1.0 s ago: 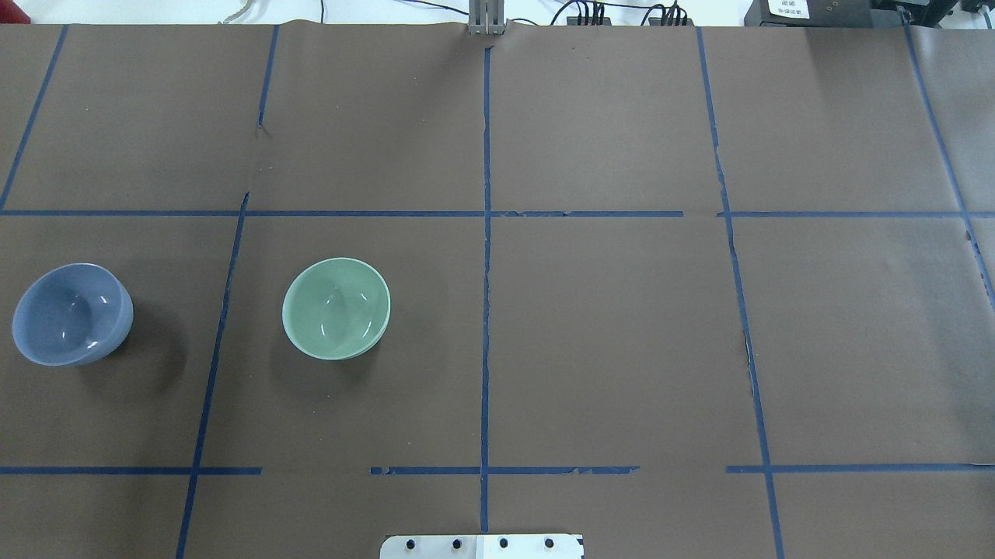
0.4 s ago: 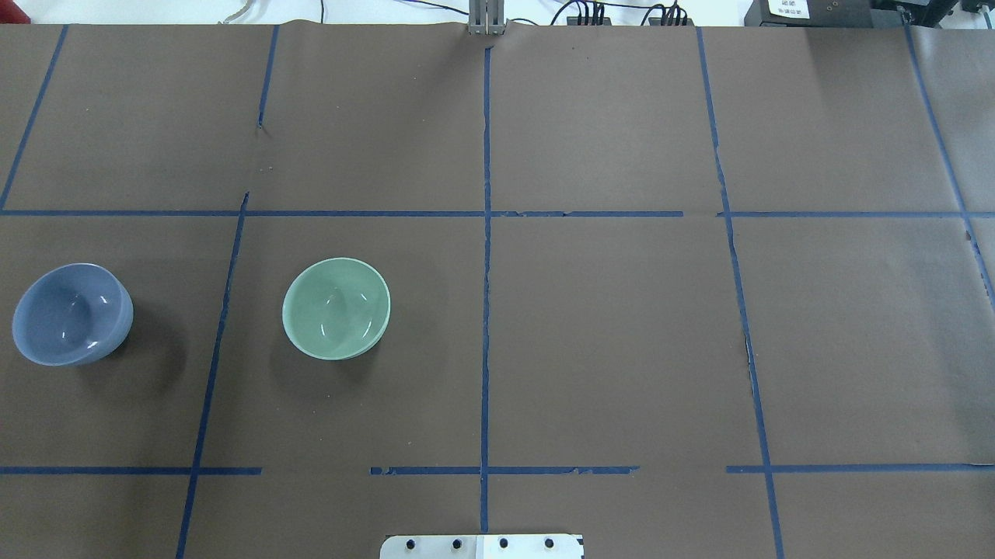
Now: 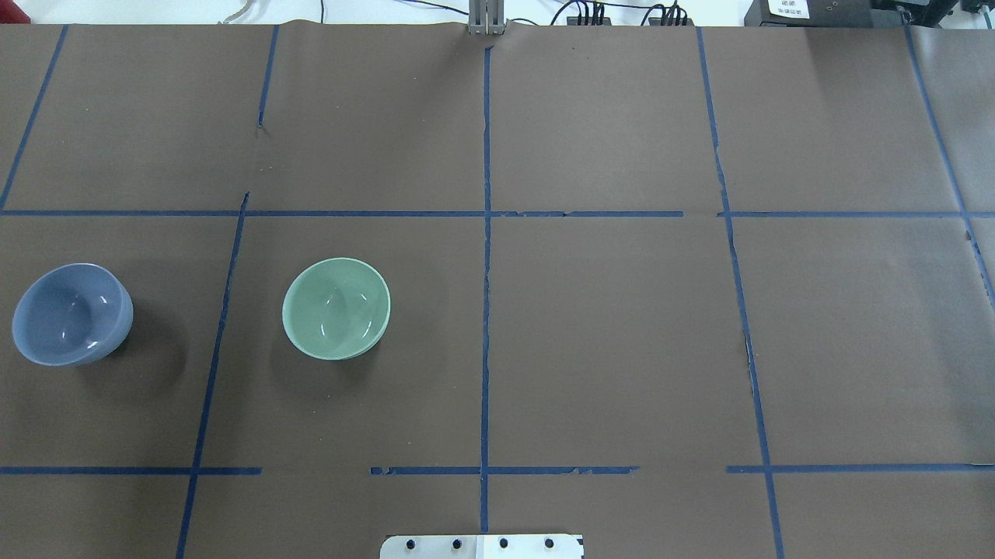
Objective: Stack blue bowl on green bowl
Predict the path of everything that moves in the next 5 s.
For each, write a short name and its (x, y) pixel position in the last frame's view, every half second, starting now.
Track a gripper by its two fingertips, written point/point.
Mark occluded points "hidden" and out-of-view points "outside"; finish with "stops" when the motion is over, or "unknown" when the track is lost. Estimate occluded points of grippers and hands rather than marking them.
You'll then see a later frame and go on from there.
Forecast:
blue bowl: (73, 314) (73, 314) (73, 314) (73, 314) (77, 308) (95, 293) (213, 265) (314, 282) (331, 293) (334, 304) (333, 306)
black robot gripper: outside outside outside (48, 301)/(0, 306) (38, 305)/(16, 307) (49, 290)/(36, 292) (163, 271)/(153, 273) (267, 293)/(257, 294) (284, 305)/(275, 307) (289, 307)/(278, 312) (302, 295)/(256, 306)

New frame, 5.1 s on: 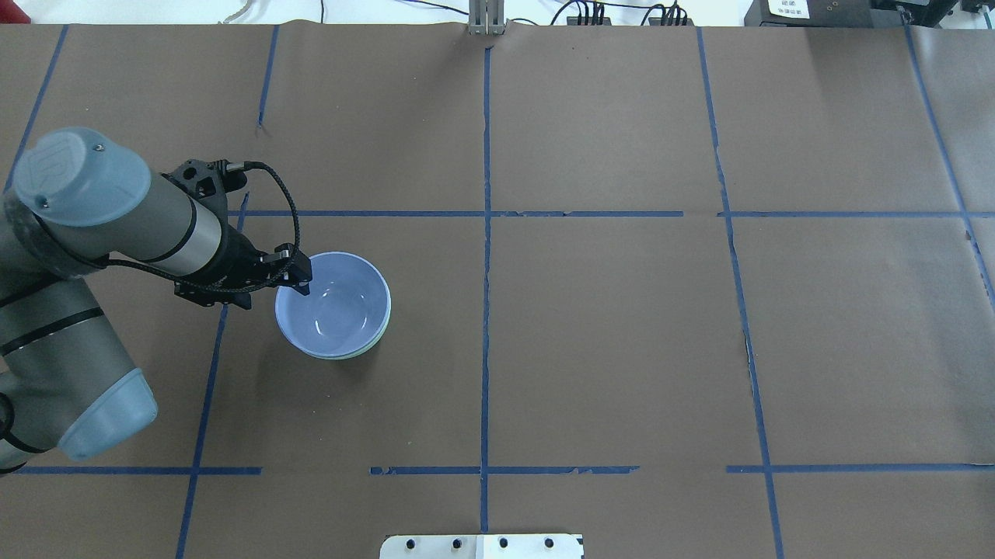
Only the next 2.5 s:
black robot gripper: (306, 290)/(249, 304) (178, 265)/(111, 269) outside outside outside outside

